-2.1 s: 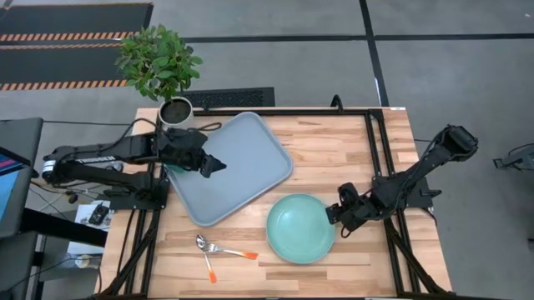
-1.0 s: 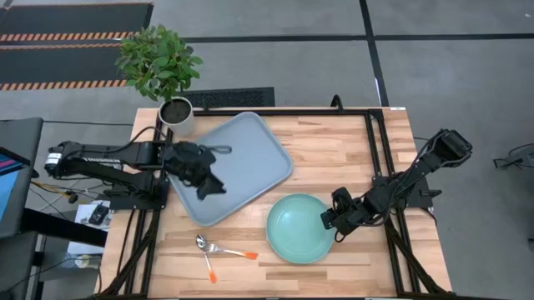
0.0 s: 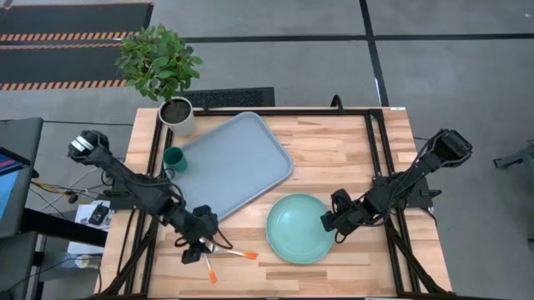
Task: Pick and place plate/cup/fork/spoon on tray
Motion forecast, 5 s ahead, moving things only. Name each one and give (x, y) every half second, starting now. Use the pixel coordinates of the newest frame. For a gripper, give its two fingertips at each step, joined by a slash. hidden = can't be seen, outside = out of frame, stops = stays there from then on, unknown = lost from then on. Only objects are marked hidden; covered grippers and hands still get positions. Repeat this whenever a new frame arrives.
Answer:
fork with orange handle: (231, 252) (231, 252) (231, 251) (231, 249) (232, 247) (229, 239) (233, 208) (236, 177) (246, 163) (256, 164) (259, 165)
robot's left gripper: (213, 241)/(211, 252) (212, 249)/(210, 261) (212, 242)/(212, 254) (211, 243)/(211, 248) (215, 243)/(215, 243) (213, 232)/(213, 232) (220, 193)/(220, 193) (232, 158)/(232, 158) (231, 147)/(231, 147) (249, 147)/(249, 147) (250, 147)/(250, 147)

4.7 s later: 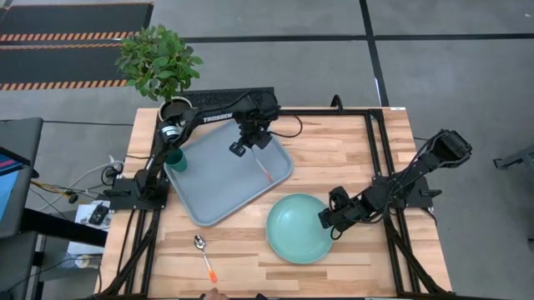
robot's left gripper: (251, 147)/(251, 147) (250, 146)/(250, 146) (250, 144)/(249, 145) (261, 136)/(260, 140) (256, 132)/(256, 133) (222, 136)/(222, 136) (197, 139)/(197, 139) (192, 138)/(192, 138) stops
robot's right gripper: (321, 217)/(331, 213) (321, 217)/(331, 213) (321, 217)/(331, 213) (319, 218)/(328, 213) (300, 190)/(309, 182) (270, 163)/(277, 153) (265, 181)/(272, 170) (263, 178)/(270, 168) (264, 179)/(271, 169) (266, 176)/(268, 173) (265, 176)/(265, 175)

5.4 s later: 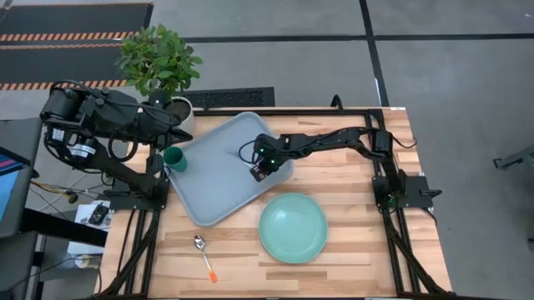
spoon with orange handle: (205, 258) (205, 258) (205, 258) (205, 258) (205, 258) (205, 258) (205, 258) (205, 258) (205, 258) (207, 268) (226, 270)
robot's left gripper: (192, 138)/(192, 138) (192, 138)/(192, 138) (192, 138)/(192, 138) (195, 142)/(195, 142) (195, 214)/(195, 214) (184, 233)/(191, 242) (185, 237)/(193, 244) (190, 236)/(197, 242) (195, 236)/(200, 240) (202, 243)/(202, 243) (219, 247)/(219, 247)
robot's right gripper: (259, 173)/(259, 173) (256, 178)/(256, 178) (259, 176)/(261, 175) (269, 160)/(277, 156) (291, 166)/(298, 159) (302, 170)/(310, 163) (314, 158)/(322, 151) (316, 159)/(323, 152) (316, 159)/(323, 152) (316, 159)/(324, 152) (319, 163)/(325, 156)

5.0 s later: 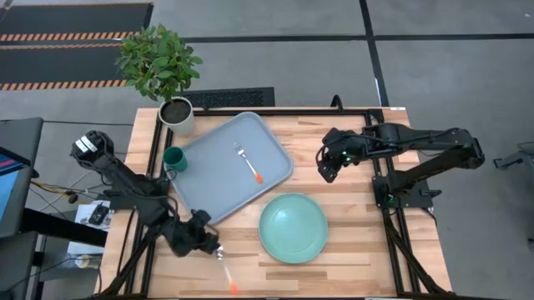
spoon with orange handle: (226, 270) (256, 219) (258, 164) (260, 153) (261, 153) (259, 150) (258, 151) (256, 154) stops
robot's left gripper: (219, 247)/(219, 247) (247, 197)/(247, 197) (246, 144)/(246, 144) (256, 129)/(256, 129) (255, 132)/(255, 132) (255, 133)/(255, 133) (248, 136)/(248, 136) stops
robot's right gripper: (319, 163)/(325, 156) (330, 159)/(335, 152) (330, 152)/(335, 145) (333, 144)/(339, 139) stops

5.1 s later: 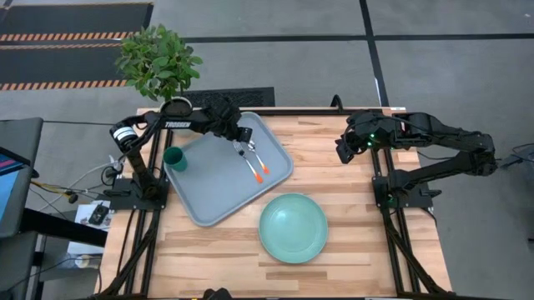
robot's left gripper: (245, 137)/(248, 138) (250, 126)/(255, 128) (251, 120)/(255, 122) (260, 146)/(264, 150) (261, 170)/(266, 175) (255, 186)/(260, 194) (254, 205)/(258, 210) (249, 208)/(253, 210) (254, 219)/(258, 219) (259, 225)/(265, 225) (262, 225)/(263, 225)
robot's right gripper: (335, 142)/(341, 137) (334, 142)/(341, 137) (333, 152)/(339, 148) (324, 164)/(330, 160) (321, 173)/(326, 169) (316, 177)/(321, 173) (308, 187)/(313, 183) (310, 205)/(314, 199) (311, 208)/(315, 202) stops

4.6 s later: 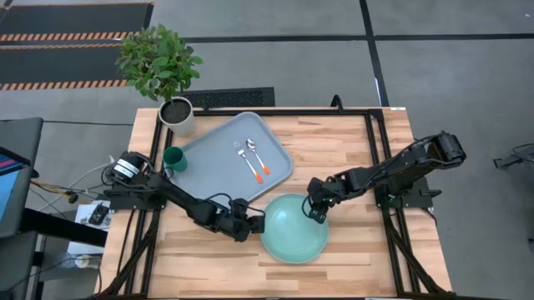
mint green plate: (294, 228) (295, 232) (297, 232) (285, 219) (247, 203) (231, 205) (223, 199) (223, 203) (220, 200) stops
robot's left gripper: (258, 225)/(264, 225) (262, 226)/(262, 226) (267, 226)/(267, 226) (249, 208)/(250, 208) (218, 208)/(218, 208) (193, 198)/(193, 198) (190, 197)/(190, 197) (188, 202)/(188, 202) (186, 200)/(187, 200) (217, 215)/(217, 215) (233, 218)/(235, 226)
robot's right gripper: (311, 210)/(314, 203) (310, 209)/(314, 203) (310, 198)/(312, 192) (328, 169)/(329, 164) (325, 170)/(327, 165) (323, 172)/(325, 167) (321, 164)/(324, 160) (316, 162)/(321, 159) (312, 165)/(317, 163) (308, 175)/(313, 171) (308, 180)/(312, 176)

